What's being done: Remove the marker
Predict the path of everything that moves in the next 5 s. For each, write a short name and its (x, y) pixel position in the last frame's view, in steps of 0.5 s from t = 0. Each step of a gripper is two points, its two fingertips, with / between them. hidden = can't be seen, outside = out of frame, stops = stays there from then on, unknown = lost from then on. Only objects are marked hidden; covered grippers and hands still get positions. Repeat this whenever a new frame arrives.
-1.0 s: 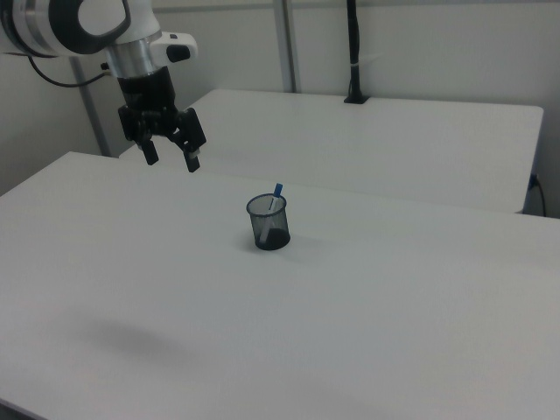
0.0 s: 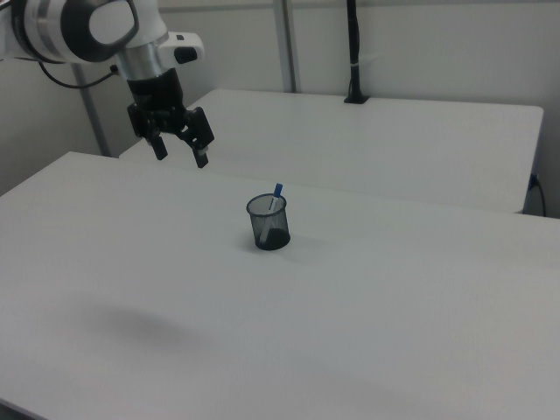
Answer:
blue and white marker: (270, 214) (270, 214) (270, 214) (271, 214) (271, 214) (272, 203) (274, 181) (240, 178) (203, 179) (194, 212) (186, 245)
gripper: (202, 165)/(164, 158) (242, 158)/(209, 149) (276, 169)/(247, 159) (288, 185)/(265, 179) (289, 194)/(272, 190) (285, 191)/(279, 189) (285, 163)/(279, 161) (264, 122)/(258, 121) (216, 156)/(211, 154) (194, 201)/(188, 200) (196, 212)/(182, 209)

